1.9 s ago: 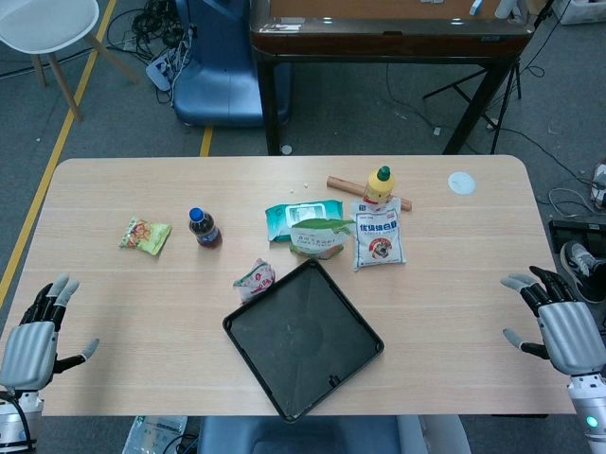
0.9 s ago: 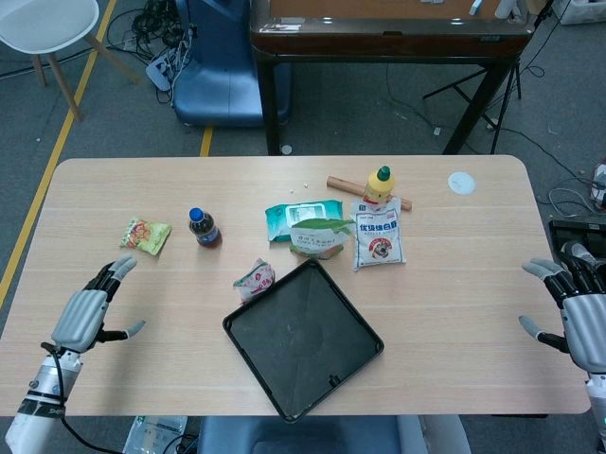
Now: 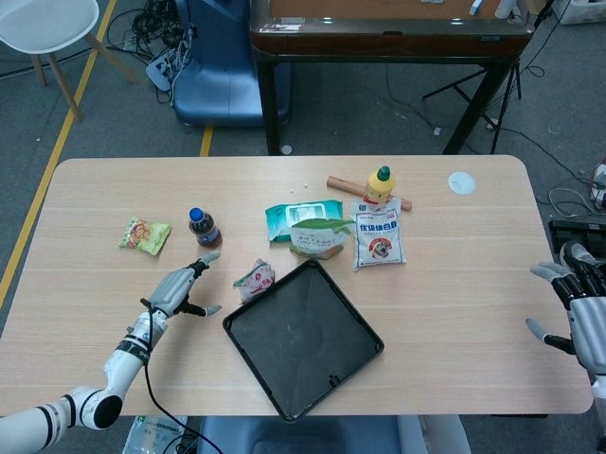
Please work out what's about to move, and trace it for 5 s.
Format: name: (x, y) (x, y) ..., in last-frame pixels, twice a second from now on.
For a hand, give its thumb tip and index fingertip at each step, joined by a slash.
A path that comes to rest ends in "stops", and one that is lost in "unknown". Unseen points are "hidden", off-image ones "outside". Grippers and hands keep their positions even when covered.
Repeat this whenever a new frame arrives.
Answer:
pink and white snack bag: (256, 282) (256, 282) (256, 282) (255, 282) (255, 284) (255, 287) (258, 298) (253, 304) (243, 299) (233, 294) (239, 297)
left robot hand: (220, 306)/(219, 253) (242, 302)/(242, 253) (259, 298)/(259, 252) (262, 293)/(263, 255) (259, 292)/(262, 263) (260, 290)/(267, 265) (263, 294)/(275, 275) (257, 297)/(275, 286) (246, 293)/(267, 287) (237, 290)/(259, 286) (242, 292)/(264, 287)
right robot hand: (527, 320)/(531, 270) (533, 321)/(538, 270) (539, 323)/(545, 271) (543, 323)/(549, 271) (542, 323)/(548, 270) (538, 323)/(544, 270) (536, 324)/(543, 272) (539, 326)/(546, 274) stops

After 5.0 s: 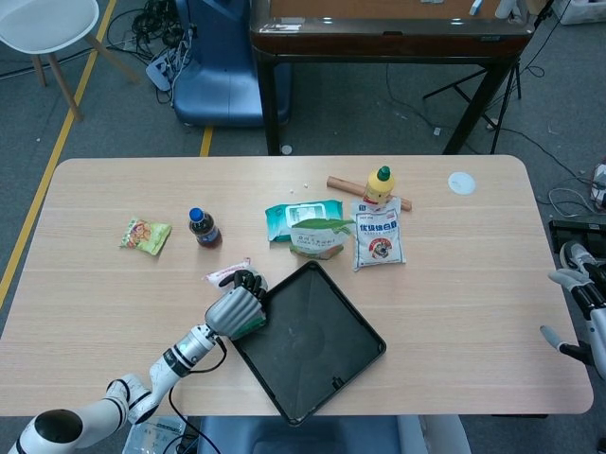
left robot hand: (242, 292)/(264, 287) (236, 291)/(259, 287) (240, 291)/(263, 286) (244, 294)/(266, 285) (243, 293)/(258, 275) (240, 297)/(250, 268) (237, 302)/(253, 265) (237, 303)/(256, 255) (248, 305)/(259, 253) (251, 307)/(259, 253) (240, 305)/(247, 246)

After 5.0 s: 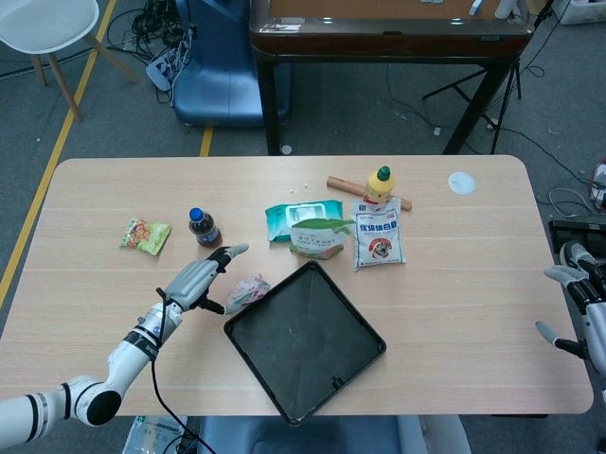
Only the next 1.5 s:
left robot hand: (240, 305)/(247, 246) (203, 297)/(202, 234) (139, 292)/(124, 229) (102, 320)/(84, 259)
right robot hand: (537, 323)/(544, 271) (533, 319)/(539, 268) (523, 318)/(526, 267) (508, 324)/(506, 273)

